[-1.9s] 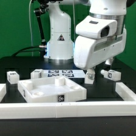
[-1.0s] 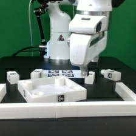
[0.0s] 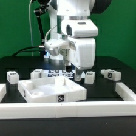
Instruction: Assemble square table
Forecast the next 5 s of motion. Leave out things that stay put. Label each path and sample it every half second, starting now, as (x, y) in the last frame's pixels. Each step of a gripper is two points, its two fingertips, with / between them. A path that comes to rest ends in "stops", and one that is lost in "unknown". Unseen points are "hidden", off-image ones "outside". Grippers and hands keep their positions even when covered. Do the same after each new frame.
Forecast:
white square tabletop: (52, 90) (52, 90) (52, 90) (52, 90) (52, 90) (52, 90) (54, 90) (54, 91) (64, 92) (78, 93) (87, 93)
gripper: (76, 79)/(69, 72) (69, 79)/(57, 72) (62, 80)/(51, 73) (53, 79)/(44, 72) (52, 83)/(43, 75) (50, 86)/(41, 78) (46, 82)/(45, 81) (46, 82)/(45, 81) (55, 82)/(54, 81) (73, 84)/(72, 83) (85, 85)/(85, 84)

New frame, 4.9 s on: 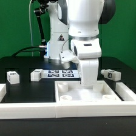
white square tabletop: (87, 93) (89, 93) (96, 93) (98, 93) stops
gripper: (83, 85)/(83, 84) (86, 85)/(85, 84) (94, 85)/(93, 84) (92, 86)/(90, 82) (92, 77)/(88, 70) (100, 71)/(100, 64) (104, 71)/(104, 65) (108, 68)/(112, 64) (109, 68)/(114, 64) (111, 68)/(119, 64) (110, 68)/(119, 64)

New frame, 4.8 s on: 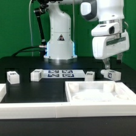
white table leg with tags: (112, 75) (112, 75) (112, 75) (112, 75) (112, 75) (112, 75) (112, 75) (112, 75) (111, 75) (111, 75) (109, 68)
gripper: (111, 68)/(119, 64) (111, 67)/(120, 63) (110, 67)/(120, 62) (109, 71)/(119, 65) (108, 71)/(118, 66) (107, 71)/(119, 67) (108, 71)/(119, 67) (110, 75)/(122, 70) (110, 78)/(122, 73) (113, 77)/(118, 74) (111, 69)/(116, 67)

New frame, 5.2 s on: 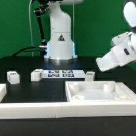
white table leg with tags: (107, 63) (104, 62) (100, 62) (96, 62) (90, 64) (88, 63) (94, 61) (95, 63) (97, 65) (100, 66) (106, 67)
gripper: (108, 65)/(113, 62) (105, 64)/(111, 61) (94, 55)/(100, 53) (94, 59)/(100, 56) (88, 63)/(94, 60) (87, 59)/(94, 57) (91, 58)/(98, 56) (94, 61)/(102, 59) (90, 64)/(98, 62) (96, 63)/(104, 61) (107, 64)/(116, 61)

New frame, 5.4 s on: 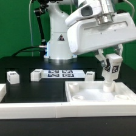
white square tabletop: (98, 93) (98, 93) (98, 93) (98, 93) (97, 93) (96, 93) (95, 93) stops
white table leg with tags: (112, 69) (112, 72) (120, 76) (123, 78) (121, 81) (120, 83) (119, 84) (117, 84) (116, 84) stops
gripper: (108, 66)/(116, 63) (109, 69)/(117, 67) (120, 74)/(128, 71) (120, 75)/(128, 71) (119, 78)/(127, 75) (118, 80)/(126, 78) (113, 80)/(122, 78) (110, 81)/(125, 78) (107, 82)/(127, 77) (105, 76)/(126, 72) (111, 75)/(131, 67)

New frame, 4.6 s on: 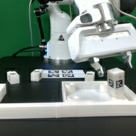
white square tabletop: (94, 93) (94, 93) (94, 93) (94, 93) (94, 93) (94, 93) (94, 93) (93, 93) (97, 93) (99, 93) (99, 93)
white table leg with tags: (116, 84) (116, 84) (116, 84) (116, 84) (116, 84) (116, 84) (116, 84) (117, 84) (118, 84) (119, 84) (120, 84)
gripper: (106, 75)/(126, 70) (110, 75)/(130, 67) (109, 75)/(129, 66) (108, 77)/(129, 69) (107, 78)/(128, 70) (108, 79)/(130, 72) (107, 80)/(125, 74) (111, 79)/(120, 75) (111, 79)/(122, 76) (114, 78)/(126, 76) (115, 77)/(126, 77)

